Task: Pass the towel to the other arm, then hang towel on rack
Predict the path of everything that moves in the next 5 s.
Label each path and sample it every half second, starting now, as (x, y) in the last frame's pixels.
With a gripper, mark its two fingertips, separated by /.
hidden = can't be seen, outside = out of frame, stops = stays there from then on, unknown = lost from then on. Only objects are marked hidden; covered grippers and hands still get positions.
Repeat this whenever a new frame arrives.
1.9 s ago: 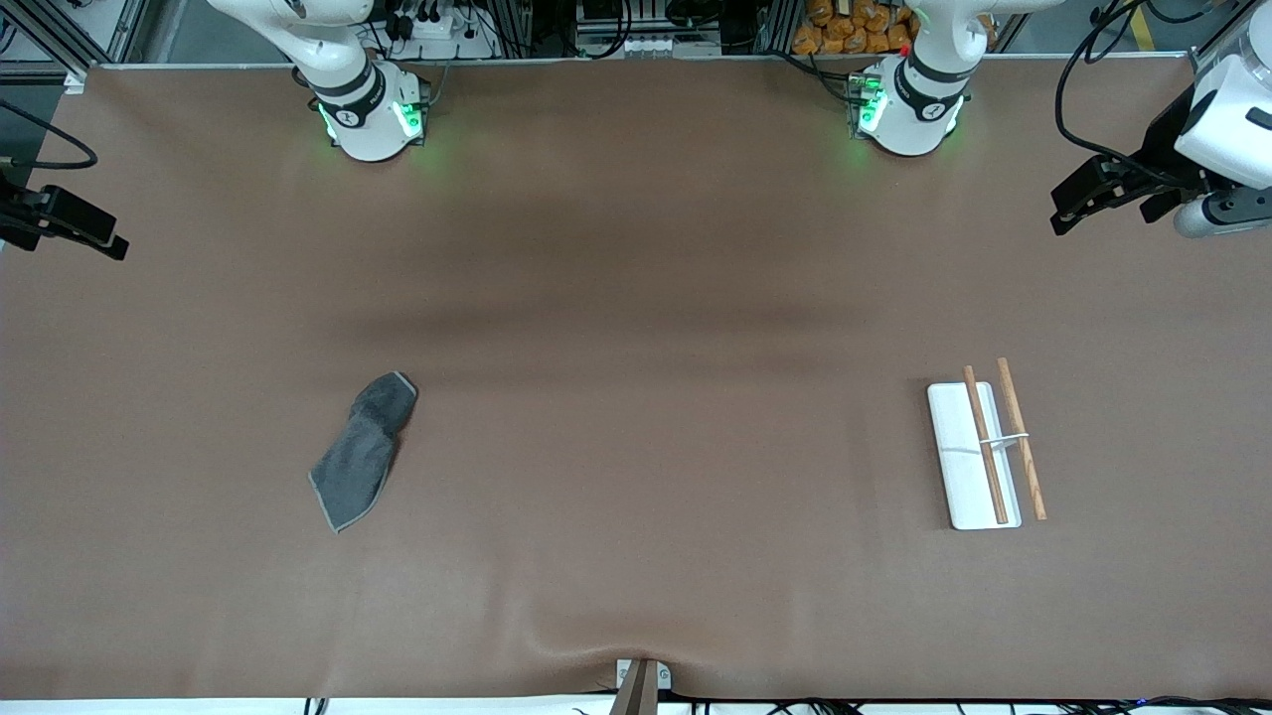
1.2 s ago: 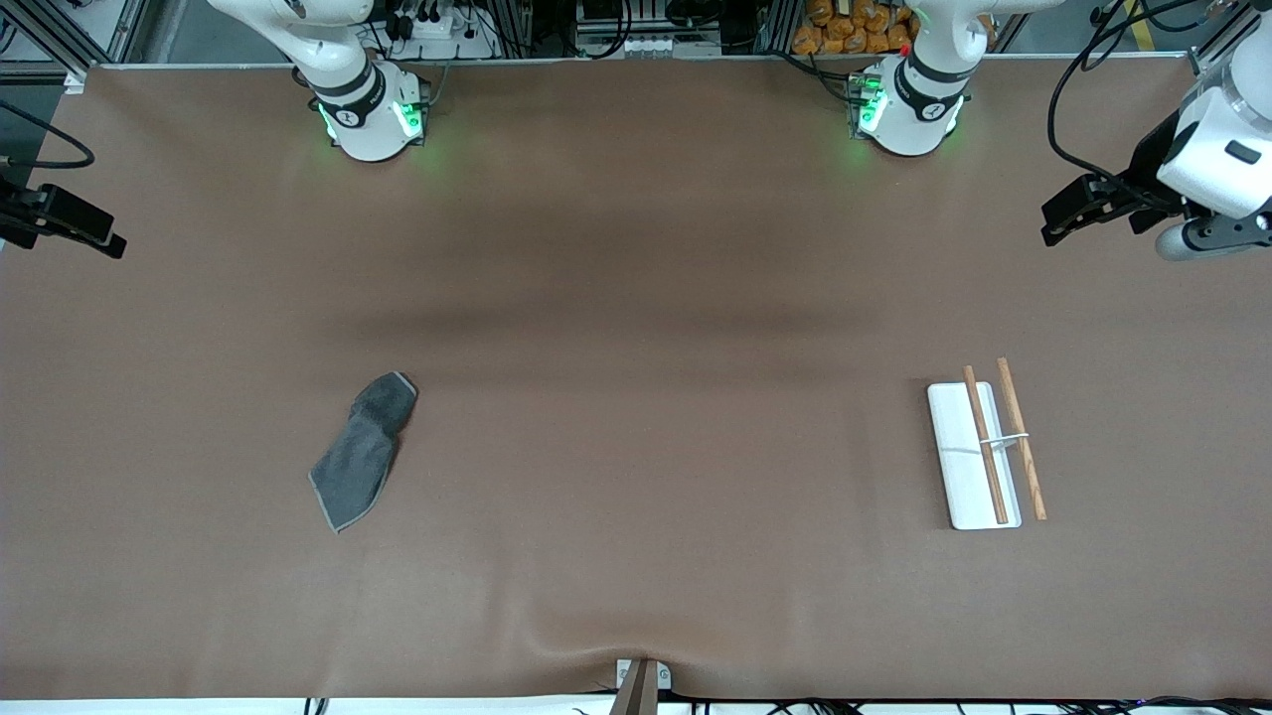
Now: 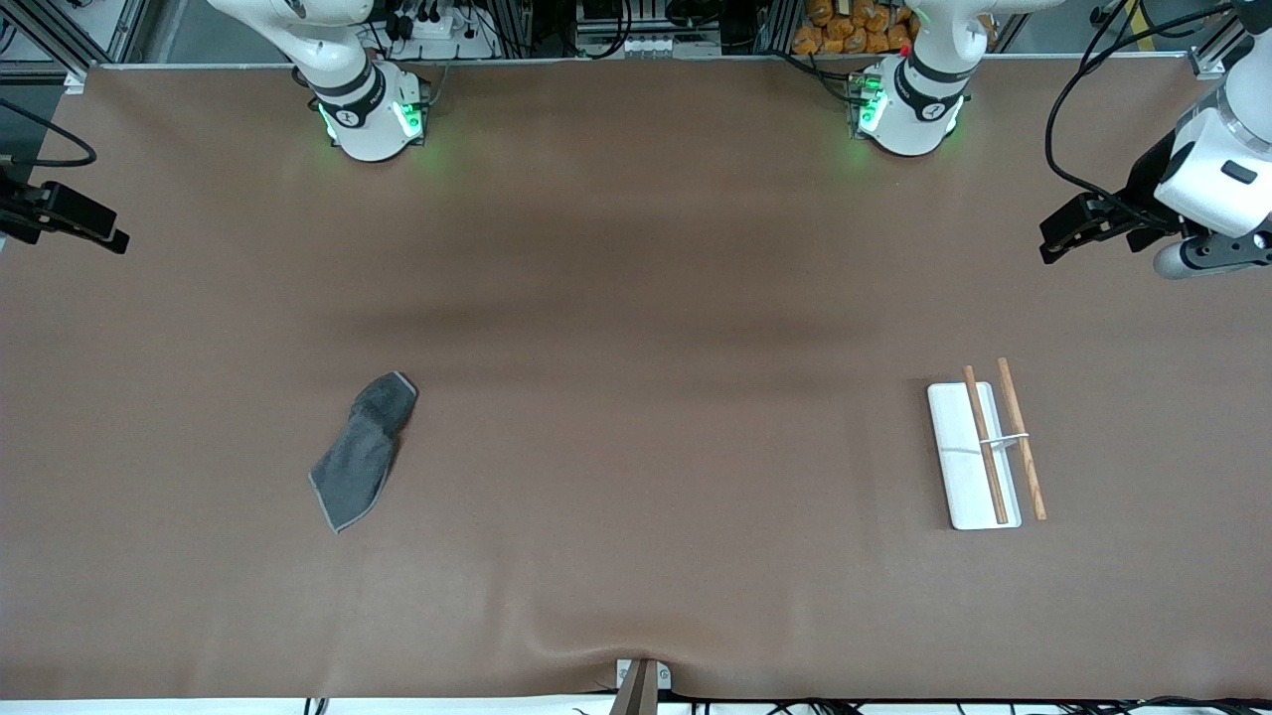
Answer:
dark grey towel: (364, 449) (364, 449) (364, 449) (364, 449) (364, 449) (364, 449) (364, 449) (379, 450) (445, 444) (545, 425) (642, 396)
robot's left gripper: (1047, 258)/(1126, 246) (1046, 260)/(1125, 248) (1045, 261)/(1124, 249) (1053, 264)/(1131, 253) (1038, 274)/(1115, 264) (1013, 308)/(1088, 300) (1001, 318)/(1075, 310) (1004, 319)/(1077, 311) (962, 336)/(1033, 326) (886, 357)/(950, 337) (814, 366)/(863, 327)
robot's right gripper: (41, 236)/(123, 245) (108, 274)/(183, 279) (194, 337)/(256, 341) (242, 359)/(297, 364) (294, 407)/(345, 417) (339, 426)/(386, 439) (354, 428)/(389, 439) (367, 435)/(372, 437) (446, 439)/(449, 441) (561, 412)/(565, 415) (661, 380)/(663, 383)

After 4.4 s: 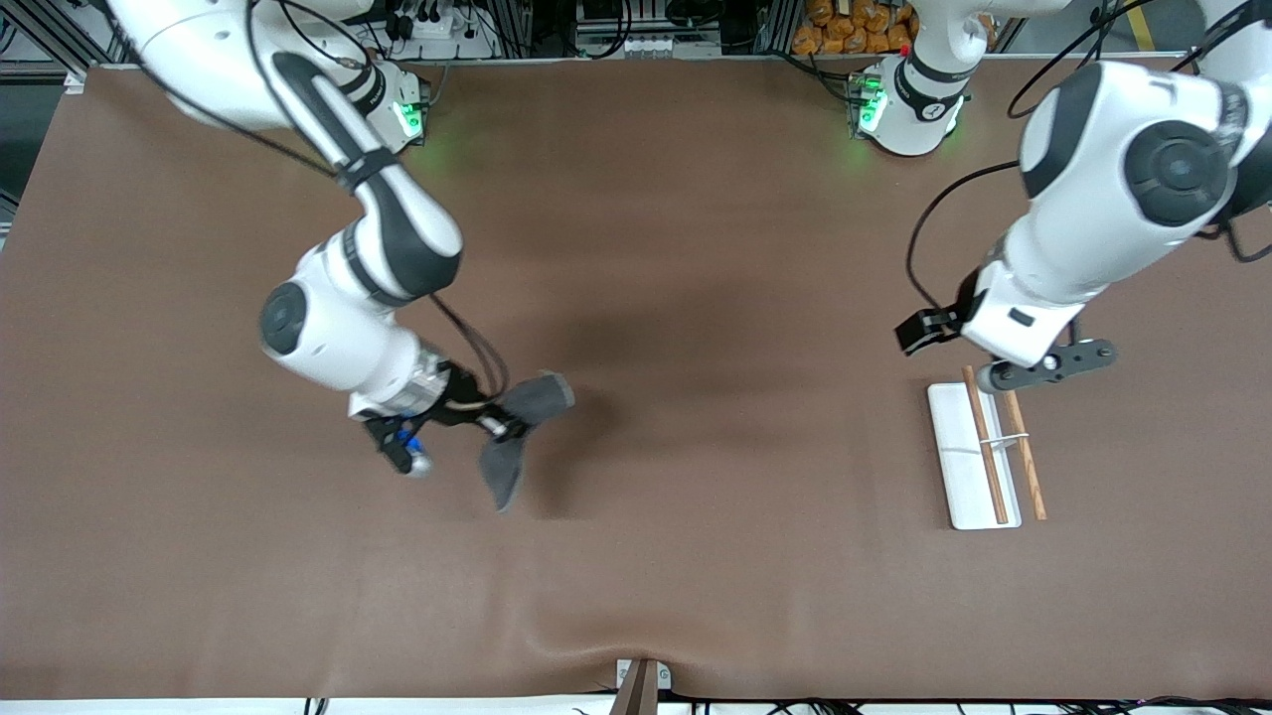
dark grey towel: (519, 433) (616, 404) (673, 388) (681, 389) (685, 390) (680, 393) (691, 394) (765, 406) (839, 418) (896, 427) (947, 434)
robot's left gripper: (907, 349)/(973, 333) (824, 365)/(878, 330) (803, 379)/(835, 326) (743, 393)/(757, 334) (740, 385)/(747, 347) (735, 364)/(735, 361) (766, 378)/(766, 377) (872, 389)/(872, 387) (908, 399)/(910, 398) (940, 406)/(941, 406) (991, 424)/(993, 424)
robot's right gripper: (524, 426)/(527, 429) (643, 383)/(646, 386) (674, 382)/(676, 385) (685, 379)/(688, 383) (692, 380)/(695, 383) (692, 380)/(695, 383) (694, 379)/(699, 385) (662, 380)/(687, 416) (563, 400)/(593, 444) (430, 361)/(470, 401) (311, 330)/(368, 356)

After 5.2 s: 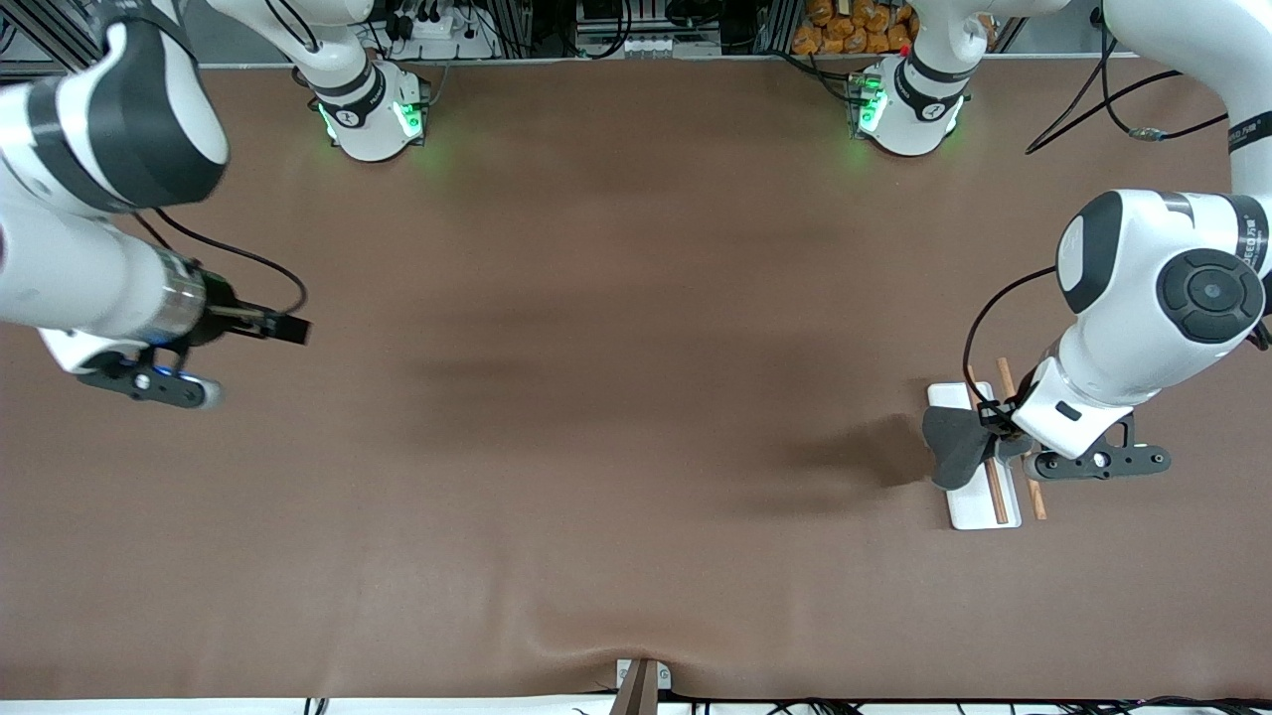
dark grey towel: (962, 443) (972, 449) (987, 449) (993, 446) stops
robot's left gripper: (1004, 433)/(1006, 433) (1054, 445)/(1056, 445) (1059, 441)/(1061, 441) (1086, 435)/(1087, 435) (1096, 429)/(1098, 429) (1090, 430)/(1092, 430) (1093, 431)/(1095, 431) (1082, 433)/(1098, 432) (1078, 442)/(1142, 437) (1096, 426)/(1165, 421) (1109, 377)/(1185, 374)
robot's right gripper: (238, 318)/(306, 334) (121, 311)/(198, 316) (43, 286)/(128, 288) outside/(74, 251) outside/(81, 241) (13, 233)/(96, 241) (43, 237)/(122, 244) (43, 240)/(122, 245) (27, 251)/(108, 259) (24, 250)/(104, 261) (16, 248)/(97, 259)

